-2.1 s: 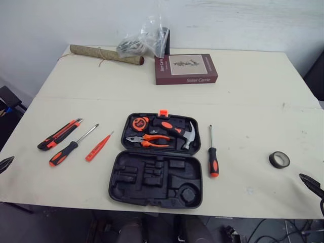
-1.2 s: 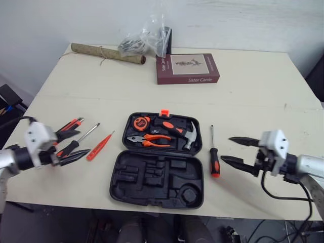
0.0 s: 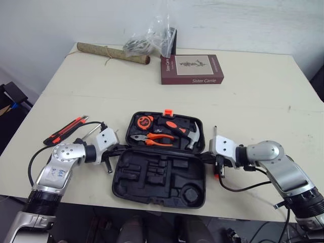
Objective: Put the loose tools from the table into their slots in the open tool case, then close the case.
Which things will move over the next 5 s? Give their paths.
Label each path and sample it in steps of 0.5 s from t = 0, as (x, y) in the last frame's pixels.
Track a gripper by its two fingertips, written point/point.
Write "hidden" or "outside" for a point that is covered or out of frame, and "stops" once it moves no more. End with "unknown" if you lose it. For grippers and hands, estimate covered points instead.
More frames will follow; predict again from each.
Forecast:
black tool case: (161, 160) (163, 153) (161, 154) (159, 154) (157, 154) (159, 154) (161, 154) stops
black and orange Phillips screwdriver: (78, 144) (77, 145) (76, 145) (71, 147) (70, 147) (73, 146) (79, 140) (106, 126) (150, 154) stops
black and orange utility knife: (66, 131) (65, 132) (65, 132) (61, 134) (59, 135) (61, 134) (65, 132) stops
left gripper: (130, 146)/(130, 148) (123, 143)/(122, 146) (96, 141)/(96, 144) outside (35, 143)/(52, 157) (50, 145)/(63, 155) (73, 141)/(80, 148) (100, 126)/(103, 136) (141, 153)/(140, 159) (141, 153)/(139, 158) (145, 153)/(143, 158)
right gripper: (195, 155)/(195, 157) (199, 146)/(199, 148) (242, 144)/(238, 150) (323, 160)/(302, 176) (275, 140)/(258, 160) (230, 135)/(219, 161) (217, 139)/(209, 170) (231, 132)/(221, 160) (241, 139)/(231, 164) (239, 136)/(227, 161) (236, 131)/(223, 156)

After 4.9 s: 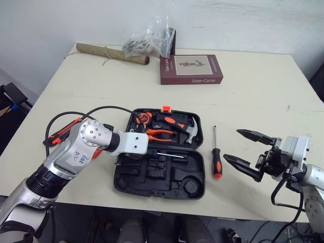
black and orange Phillips screwdriver: (150, 153) (152, 153) (153, 152) (155, 154) (157, 156) (155, 155) (153, 155) stops
black and orange flathead screwdriver: (217, 155) (218, 155) (219, 155) (219, 157) (220, 159) (217, 157) (215, 157) (215, 157) (214, 156) (215, 156) (218, 148)
orange voltage tester pen: (103, 145) (105, 145) (106, 144) (108, 145) (112, 147) (105, 147) (103, 148) stops
black and orange utility knife: (65, 132) (67, 131) (68, 130) (71, 131) (75, 134) (69, 134) (67, 135) (65, 135) stops
left gripper: (143, 153)/(142, 158) (150, 153)/(150, 156) (157, 150)/(156, 152) (161, 150)/(161, 152) (165, 153)/(164, 155) (102, 121)/(112, 143) outside outside (108, 128)/(117, 153) (134, 136)/(139, 165) (152, 143)/(153, 176)
right gripper: (236, 130)/(223, 155) (236, 135)/(224, 160) (235, 135)/(223, 160) (235, 138)/(223, 162) (235, 144)/(223, 167) (299, 165)/(276, 180) outside outside (240, 158)/(221, 167) (228, 158)/(209, 167) (226, 154)/(217, 161)

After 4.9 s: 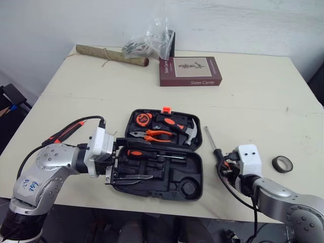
black and orange flathead screwdriver: (218, 153) (217, 128) (164, 156) (169, 163) (171, 163) (170, 164) stops
left gripper: (151, 143)/(153, 177) (152, 141)/(154, 175) (121, 156)/(125, 187) (120, 157)/(126, 189) (119, 155)/(125, 186) (118, 157)/(125, 187) (117, 154)/(125, 184) (115, 151)/(123, 181) (106, 147)/(115, 176) (10, 140)/(33, 155) outside
right gripper: (226, 158)/(218, 166) (225, 136)/(215, 141) (178, 152)/(177, 161) (182, 159)/(180, 168) (184, 158)/(183, 170) (183, 156)/(181, 180) (174, 159)/(173, 172) (167, 161)/(167, 165) (172, 160)/(173, 164) (269, 149)/(263, 166) (312, 156)/(308, 172)

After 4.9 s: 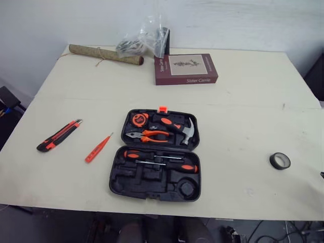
orange voltage tester pen: (98, 149) (101, 147) (102, 146) (101, 146) (111, 144) (130, 151) (141, 166) (139, 166) (140, 167) (142, 168) (142, 169)
black and orange utility knife: (60, 136) (63, 134) (64, 133) (64, 133) (64, 133) (64, 133) (64, 133) (62, 133) (63, 133) stops
left gripper: outside outside (85, 146)/(102, 156) (94, 144)/(108, 152) (106, 143)/(110, 149) (124, 149)/(124, 157) (134, 164)/(133, 171) (134, 163)/(132, 171) (138, 163)/(136, 168) (142, 162)/(141, 166) (146, 163)/(145, 166)
right gripper: (323, 159)/(320, 173) (263, 141)/(256, 166) (223, 133)/(215, 165) (216, 138)/(210, 171) (219, 139)/(213, 171) (223, 142)/(217, 173) (222, 150)/(219, 180) (227, 159)/(224, 189) (227, 158)/(223, 187) (226, 156)/(222, 185) (225, 154)/(222, 184)

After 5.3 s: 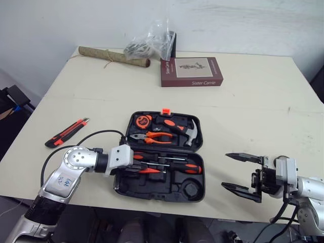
black and orange utility knife: (67, 133) (66, 133) (63, 134) (63, 134) (64, 132) (68, 131) (69, 132) (136, 168) (145, 183) (149, 183) (152, 184)
left gripper: (148, 165)/(147, 168) (81, 137)/(90, 148) outside (16, 140)/(31, 152) (49, 130)/(67, 139) (63, 129)/(78, 137) (65, 130)/(76, 138) (132, 161)/(134, 180) (141, 176)/(141, 192) (146, 177)/(145, 191) (149, 177)/(148, 190)
right gripper: (225, 154)/(221, 184) (274, 147)/(260, 171) (316, 163)/(296, 182) (274, 142)/(256, 162) (240, 134)/(228, 158) (241, 139)/(228, 162) (237, 136)/(224, 159) (232, 150)/(227, 180) (225, 167)/(227, 202) (224, 170)/(226, 205) (224, 172)/(226, 207)

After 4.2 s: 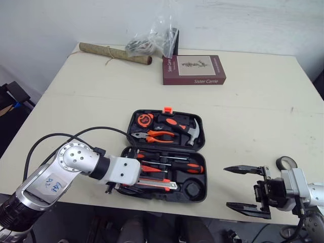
black and orange utility knife: (148, 183) (150, 183) (153, 184) (155, 184) (157, 185) (159, 187) (158, 187) (155, 187) (153, 187) stops
left gripper: (144, 177)/(143, 192) (147, 177)/(147, 191) (150, 177)/(150, 189) (154, 177)/(153, 188) (159, 179)/(158, 183) (163, 180)/(162, 183) (133, 155)/(137, 168) (113, 135)/(122, 157) (115, 129)/(125, 153) (131, 130)/(139, 158) (160, 136)/(164, 173)
right gripper: (223, 169)/(226, 204) (224, 171)/(226, 206) (225, 173)/(226, 207) (225, 175)/(226, 209) (225, 175)/(226, 208) (226, 175)/(225, 208) (274, 172)/(261, 195) (306, 164)/(287, 182) (307, 156)/(289, 173) (300, 152)/(286, 170) (285, 159)/(274, 174)

